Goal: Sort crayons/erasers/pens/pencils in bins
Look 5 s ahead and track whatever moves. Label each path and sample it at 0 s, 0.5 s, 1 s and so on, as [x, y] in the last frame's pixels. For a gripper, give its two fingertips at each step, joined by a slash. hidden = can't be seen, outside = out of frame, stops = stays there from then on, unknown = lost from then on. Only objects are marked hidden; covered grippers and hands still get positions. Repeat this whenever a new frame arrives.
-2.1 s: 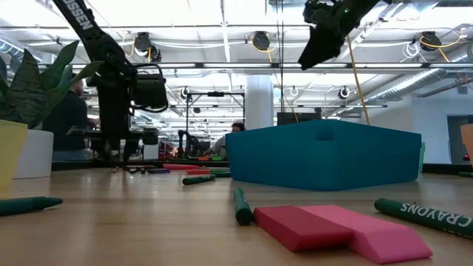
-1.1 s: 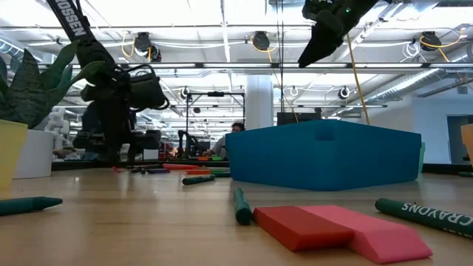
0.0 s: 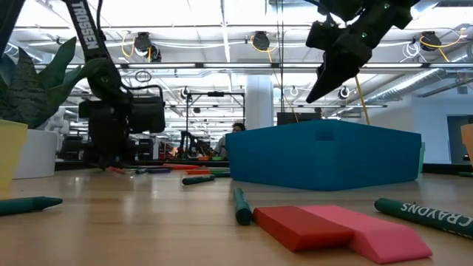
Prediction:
pink pen: [115, 169] [116, 169] [120, 164] [140, 139] [185, 98] [191, 84] [192, 73] [193, 68] [214, 76] hidden hidden
robot's left gripper: [107, 170]/[122, 169] [109, 172]/[116, 171] [113, 170]/[115, 170] [151, 147]/[153, 147] [206, 99]/[208, 98] [217, 89]/[218, 86] [221, 77]/[222, 74] [222, 74]/[223, 71] [221, 62]/[224, 42] [205, 54]/[209, 37] [207, 49]/[210, 31]
robot's right gripper: [312, 97]/[309, 101] [308, 93]/[306, 98] [312, 73]/[308, 79] [308, 51]/[304, 61] [287, 66]/[283, 71] [245, 70]/[243, 50] [229, 91]/[227, 72] [227, 81]/[227, 79] [236, 81]/[236, 79] [350, 96]/[349, 95] [393, 124]/[392, 124]

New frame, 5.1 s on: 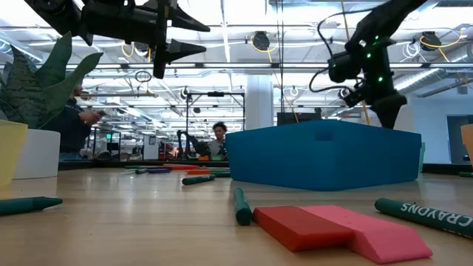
blue plastic bin: [324, 154] [324, 154] [324, 154] [324, 154] [324, 154] [324, 154] [297, 154] [270, 154] [270, 154] [270, 154] [253, 154]
dark green crayon: [199, 180] [199, 180] [199, 180] [199, 180] [199, 180] [199, 180] [165, 179] [124, 178] [90, 177] [69, 177] [68, 177]
robot's left gripper: [207, 47]/[210, 29] [208, 49]/[210, 31] [192, 94]/[200, 86] [218, 105]/[226, 101] [208, 114]/[216, 111] [189, 77]/[198, 73] [186, 67]/[195, 58] [193, 45]/[201, 32] [191, 48]/[199, 36] [186, 56]/[194, 46] [186, 56]/[194, 45]
robot's right gripper: [388, 131]/[388, 130] [381, 147]/[380, 147] [381, 144]/[375, 137] [322, 121]/[322, 118] [322, 118]/[318, 117] [266, 139]/[269, 143] [200, 138]/[206, 142] [187, 126]/[197, 128] [300, 120]/[300, 119] [380, 154]/[372, 151] [314, 118]/[311, 133]

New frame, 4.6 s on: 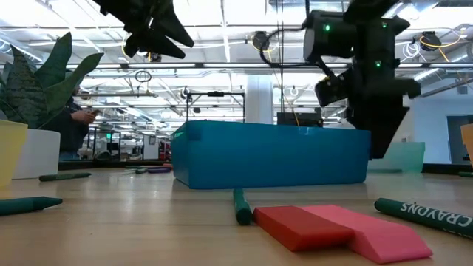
blue plastic bin: [270, 154] [249, 154] [228, 154] [207, 154] stops
dark green crayon: [65, 177] [68, 177] [72, 177] [75, 177] [85, 177] [96, 177] [107, 178] [112, 178] stops
pink pen: [182, 167] hidden hidden hidden hidden hidden [298, 171] [308, 163] [329, 144] [351, 126] [364, 115]
robot's left gripper: [186, 56]/[193, 46] [186, 56]/[194, 45] [189, 53]/[196, 41] [188, 54]/[195, 43] [187, 55]/[196, 45] [190, 53]/[198, 42] [190, 52]/[198, 40] [187, 53]/[195, 42] [186, 50]/[193, 38] [187, 45]/[194, 32] [193, 32]/[200, 17]
robot's right gripper: [380, 158]/[372, 157] [296, 113]/[295, 122] [238, 107]/[244, 107] [260, 156]/[266, 152] [277, 169]/[282, 164] [290, 180]/[292, 179] [292, 181]/[292, 181] [287, 170]/[287, 170] [286, 123]/[286, 123] [344, 128]/[344, 128] [326, 119]/[326, 118]

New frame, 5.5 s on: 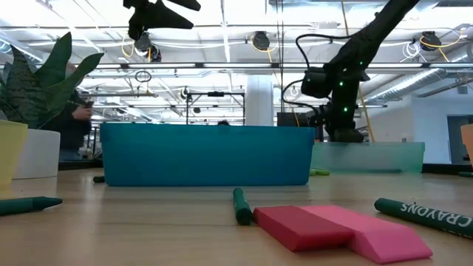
blue plastic bin: [207, 154] [207, 154] [207, 154] [207, 154] [207, 154] [207, 154] [209, 154] [212, 154] [215, 154] [218, 154] [226, 154]
light green crayon: [316, 172] [316, 172] [316, 172] [316, 172] [312, 155] [306, 124] hidden hidden hidden hidden hidden
robot's left gripper: [194, 25]/[200, 8] [194, 25]/[200, 9] [195, 27]/[200, 12] [194, 30]/[199, 14] [194, 29]/[199, 13] [194, 29]/[200, 13] [192, 25]/[197, 10] [177, 14]/outside [177, 18]/[180, 2] stops
robot's right gripper: [335, 155]/[334, 153] [311, 119]/[311, 113] [312, 153]/[304, 150] [318, 183]/[313, 180] [327, 185]/[325, 184] [320, 140]/[319, 139] [279, 55]/[276, 55] [279, 135]/[276, 135] [292, 163]/[281, 162] [304, 152]/[282, 150] [281, 88]/[264, 85]

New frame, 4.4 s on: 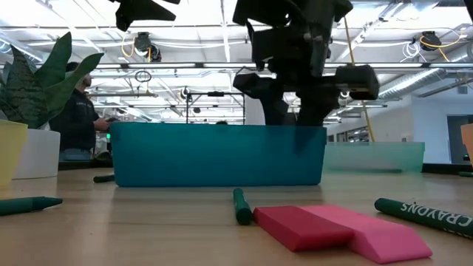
blue plastic bin: [217, 154] [225, 154] [228, 154] stops
purple crayon: hidden hidden hidden hidden hidden hidden [271, 100] [287, 112] hidden hidden hidden
robot's left gripper: [177, 18]/[180, 2] [177, 19]/[180, 3] [177, 19]/[180, 3] [177, 19]/[180, 3] [176, 20]/[180, 4] [173, 25]/[177, 9] [173, 25]/[177, 9] [178, 16]/outside [174, 28]/[178, 13] [177, 108]/[189, 105] [153, 154]/[166, 155]
robot's right gripper: [300, 151]/[280, 148] [289, 101]/[268, 98] [298, 118]/[291, 116] [292, 168]/[287, 167] [292, 175]/[290, 174] [290, 170]/[290, 169] [282, 107]/[282, 107] [308, 117]/[307, 117] [317, 146]/[310, 145] [284, 16]/[275, 33] [306, 31]/[292, 47]

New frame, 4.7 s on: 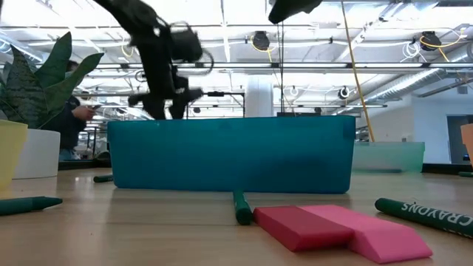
robot's left gripper: [169, 130]/[181, 130] [140, 158]/[154, 161] [139, 167]/[152, 171] [144, 172]/[151, 173] [149, 171]/[151, 171] [160, 143]/[161, 143] [195, 81]/[197, 80] [251, 33]/[252, 31] [262, 120]/[262, 120] [251, 120]/[258, 122] [213, 106]/[225, 108]
robot's right gripper: [288, 2]/[278, 22] [310, 42]/[296, 56] [319, 41]/[303, 56] [324, 44]/[307, 59] [336, 39]/[317, 57] [349, 38]/[327, 57] [329, 20]/[322, 32] outside/[328, 8] [334, 9]/[332, 19] [334, 25]/[331, 33] [344, 10]/[335, 21]

